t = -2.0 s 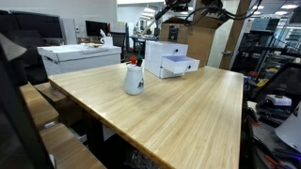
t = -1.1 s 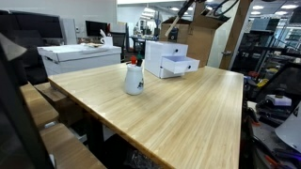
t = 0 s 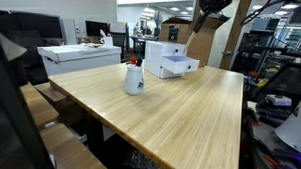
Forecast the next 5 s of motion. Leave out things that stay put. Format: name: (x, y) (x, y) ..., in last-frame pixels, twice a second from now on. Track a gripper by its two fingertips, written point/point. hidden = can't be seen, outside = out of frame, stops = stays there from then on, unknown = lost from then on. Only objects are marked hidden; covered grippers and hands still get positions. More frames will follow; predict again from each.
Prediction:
beige marker with black cap: (190, 40) (189, 48) (179, 49) (177, 49) (178, 51) (183, 58) (183, 61) stops
gripper: (200, 23)/(199, 22) (195, 37)/(194, 37) (185, 38)/(185, 38) (182, 40)/(181, 40) (185, 43)/(181, 42) (190, 45)/(179, 42) (194, 45)/(178, 41) (194, 51)/(179, 48) (194, 53)/(182, 52) (200, 59)/(190, 60) (197, 65)/(192, 65)

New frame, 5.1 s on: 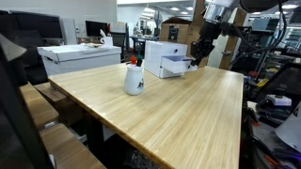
white drawer with black knob: (178, 64) (173, 63) (169, 62) (167, 61) (166, 60) stops
gripper: (196, 65)/(192, 65) (184, 63)/(183, 63) (177, 62)/(177, 62) (174, 61)/(174, 61) (174, 59)/(174, 59) (174, 59)/(173, 58) (175, 61)/(171, 61) (175, 48)/(169, 49) (175, 35)/(170, 35) (181, 26)/(177, 28) (185, 23)/(181, 26)

